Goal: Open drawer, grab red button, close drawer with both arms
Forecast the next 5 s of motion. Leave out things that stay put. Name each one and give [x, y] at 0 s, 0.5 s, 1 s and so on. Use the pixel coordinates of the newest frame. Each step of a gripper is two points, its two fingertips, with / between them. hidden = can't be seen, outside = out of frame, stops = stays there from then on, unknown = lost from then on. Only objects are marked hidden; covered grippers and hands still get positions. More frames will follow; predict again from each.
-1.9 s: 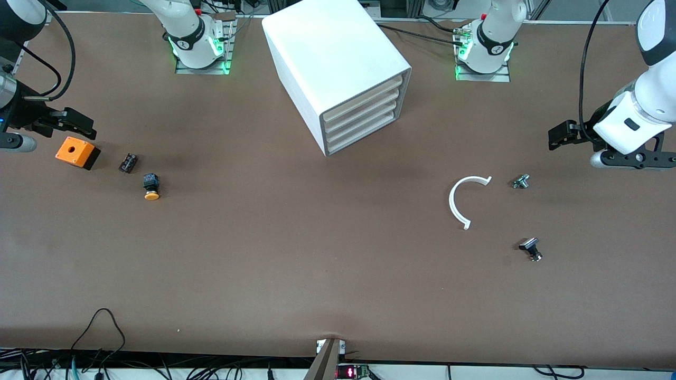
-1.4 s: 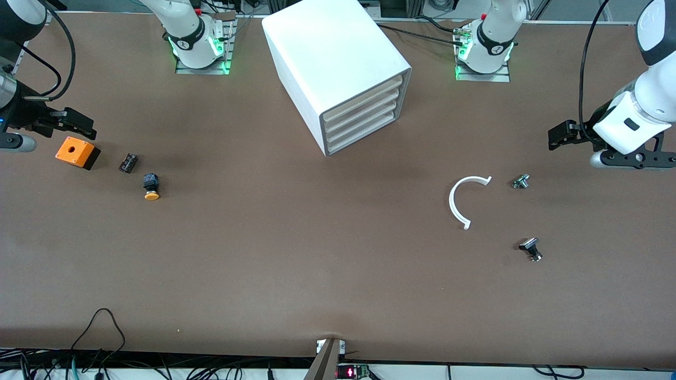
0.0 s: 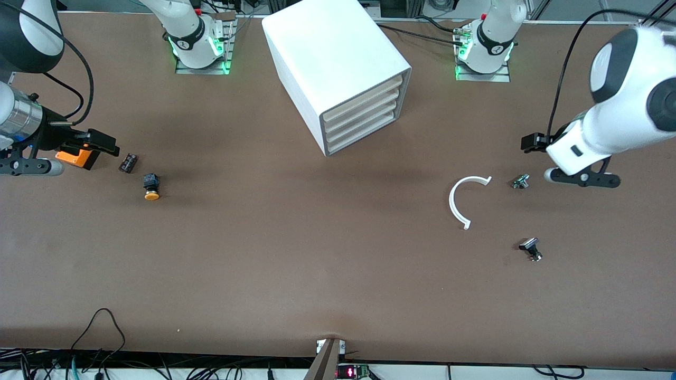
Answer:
white drawer: [361, 105] [361, 105] [361, 105] [361, 105] [361, 105] [361, 105] [361, 105] [365, 111] [371, 121] [378, 130] [378, 131]
red push button: hidden hidden hidden hidden hidden hidden hidden hidden [367, 130] [377, 145] [377, 147]
robot's left gripper: [526, 149]/[564, 153] [480, 151]/[508, 156] [431, 132]/[454, 136] [397, 118]/[416, 122] [383, 106]/[397, 115] [375, 100]/[386, 109] [373, 99]/[379, 103] [376, 103]/[378, 106] [400, 133]/[401, 135] [407, 147]/[414, 152] [434, 159]/[453, 167]
robot's right gripper: [80, 152]/[116, 153] [92, 157]/[131, 155] [115, 162]/[155, 156] [143, 162]/[181, 153] [161, 169]/[196, 154] [170, 173]/[200, 147] [184, 175]/[207, 143] [195, 175]/[216, 141] [219, 179]/[236, 145] [265, 171]/[276, 136] [309, 155]/[313, 121]

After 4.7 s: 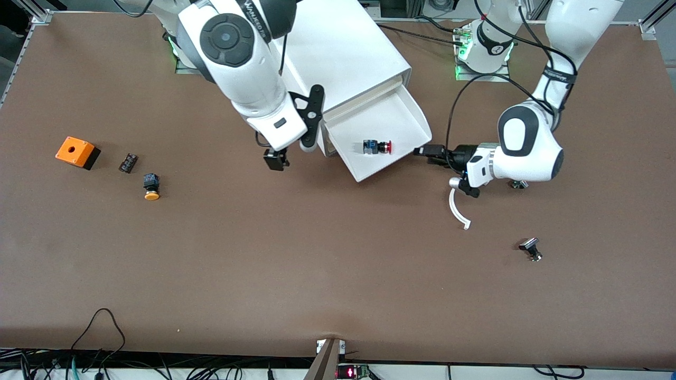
robot's left gripper: [413, 152]/[425, 160] [456, 158]/[479, 167] [516, 151]/[551, 163] [540, 141]/[580, 146] [554, 129]/[597, 129] [556, 129]/[598, 129] [550, 132]/[592, 133] [554, 137]/[597, 138] [558, 136]/[600, 136] [561, 139]/[604, 139] [565, 140]/[607, 140]
robot's right gripper: [284, 164]/[291, 129] [321, 152]/[323, 117] [347, 146]/[346, 113] [360, 145]/[359, 115] [368, 151]/[367, 122] [369, 154]/[369, 125] [369, 154]/[370, 125] [370, 156]/[372, 127] [370, 158]/[372, 131] [370, 155]/[370, 144] [366, 157]/[366, 146]

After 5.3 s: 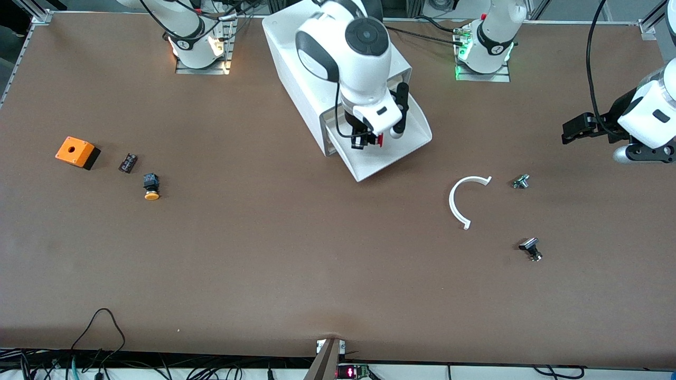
white drawer: [378, 131] [378, 131] [378, 131] [378, 131] [378, 131] [378, 131] [378, 131] [378, 131] [378, 131] [378, 131] [369, 119]
red push button: [369, 139] [351, 135] [339, 134] [315, 146] [292, 158] [264, 170] [230, 183] [204, 189] [207, 175] stops
robot's left gripper: [564, 140]/[607, 140] [564, 140]/[607, 140] [561, 140]/[604, 140] [560, 139]/[603, 140] [547, 138]/[589, 140] [540, 144]/[580, 145] [531, 155]/[569, 155] [491, 184]/[524, 177] [446, 188]/[473, 176] [409, 179]/[433, 167] [380, 155]/[405, 144]
robot's right gripper: [358, 146]/[359, 135] [339, 142]/[342, 130] [324, 140]/[328, 129] [297, 153]/[302, 142] [287, 153]/[294, 143] [245, 168]/[257, 162] [203, 185]/[215, 182] [197, 185]/[207, 182] [199, 172]/[210, 169] [184, 180]/[212, 173] [168, 178]/[200, 171]

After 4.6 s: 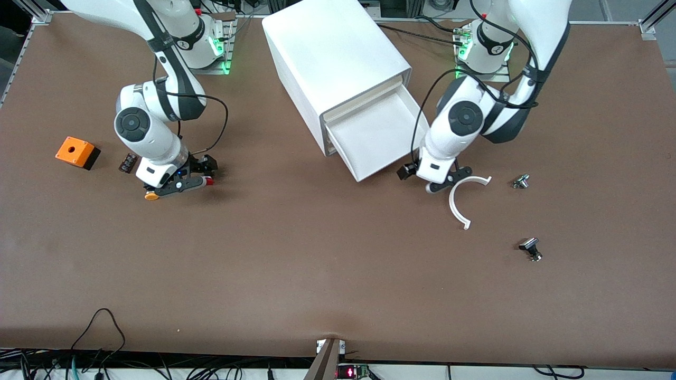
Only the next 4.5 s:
white drawer: [378, 131] [368, 117] [362, 106] stops
robot's left gripper: [404, 177]/[429, 165] [376, 149]/[402, 140] [359, 123]/[384, 115] [373, 132]/[399, 123] [422, 157]/[452, 152] [492, 149]/[528, 151] [543, 129]/[584, 129] [551, 126]/[593, 126] [548, 130]/[589, 130] [551, 137]/[592, 137]
robot's right gripper: [182, 181]/[210, 173] [166, 178]/[198, 171] [148, 167]/[183, 159] [100, 178]/[138, 174] [42, 166]/[83, 168] [39, 160]/[80, 162] [37, 158]/[78, 160] [38, 149]/[79, 151] [40, 144]/[80, 147] [47, 143]/[88, 144]

